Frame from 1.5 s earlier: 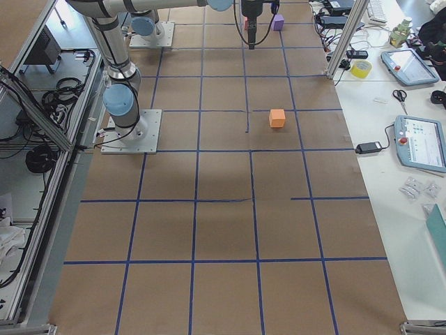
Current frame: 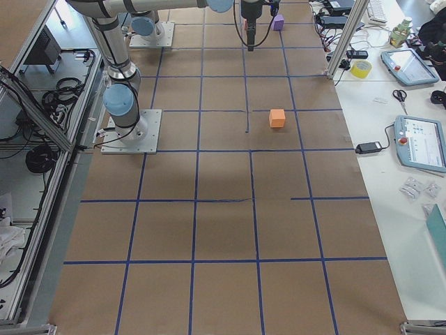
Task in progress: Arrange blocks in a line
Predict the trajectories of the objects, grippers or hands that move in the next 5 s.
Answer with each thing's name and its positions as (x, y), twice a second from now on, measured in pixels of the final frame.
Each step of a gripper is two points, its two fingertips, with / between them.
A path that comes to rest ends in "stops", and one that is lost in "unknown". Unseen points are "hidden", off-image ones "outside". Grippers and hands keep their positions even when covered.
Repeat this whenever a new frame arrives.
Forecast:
orange block: (277, 118) (277, 118) (277, 118) (277, 118) (277, 118) (277, 118) (277, 118) (277, 118) (277, 116) (278, 111) (278, 105)
robot's right gripper: (251, 37)/(251, 51) (252, 38)/(251, 52) (251, 39)/(251, 52) (251, 39)/(251, 53) (258, 51)/(257, 66) (275, 81)/(276, 96) (283, 97)/(285, 112) (279, 107)/(281, 122) (277, 111)/(280, 125) (278, 114)/(280, 124) (279, 103)/(280, 112)

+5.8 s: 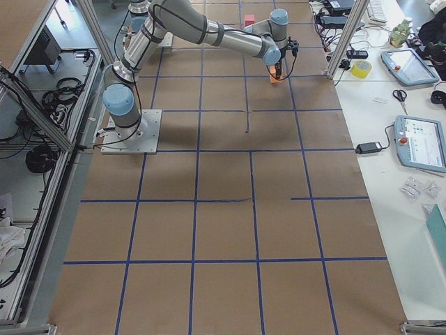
robot's left gripper: outside outside outside outside outside outside outside outside outside outside outside/(259, 7)
robot's right gripper: (277, 72)/(278, 79) (276, 65)/(276, 72) (273, 65)/(273, 72) (273, 65)/(273, 72) (272, 66)/(272, 73) (272, 67)/(272, 74) (272, 66)/(272, 74) (272, 56)/(273, 67) (268, 38)/(269, 51) (252, 35)/(251, 49) (250, 35)/(248, 48)

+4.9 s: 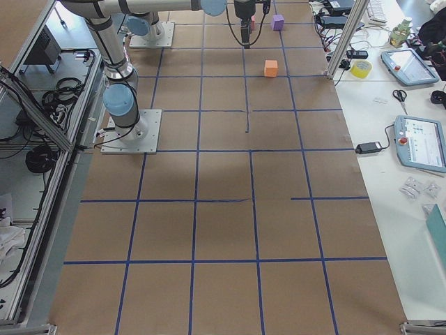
orange block: (271, 68) (271, 68) (271, 68) (271, 68) (271, 68) (271, 68) (272, 67) (274, 52) (277, 37) (272, 26) (268, 15)
robot's left gripper: outside/(258, 4) (266, 24)/(268, 33) (271, 45)/(273, 54) (272, 54)/(275, 63) (272, 60)/(276, 69) (271, 62)/(275, 71) (272, 64)/(274, 70) (276, 51)/(278, 56) (276, 31)/(278, 37) (270, 15)/(272, 19) (264, 9)/(265, 14)

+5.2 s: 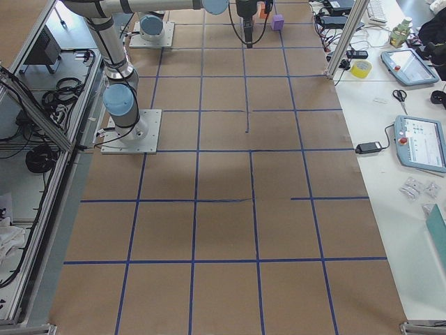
orange block: (266, 10) (265, 14) (264, 18) (263, 20) stops
robot's left gripper: (265, 11)/(266, 15) (264, 16)/(265, 20) (264, 19)/(264, 23) (264, 20)/(264, 24) (264, 20)/(264, 24) (263, 20)/(264, 25) (264, 14)/(265, 21) (263, 3)/(264, 11) outside/(253, 2) outside outside

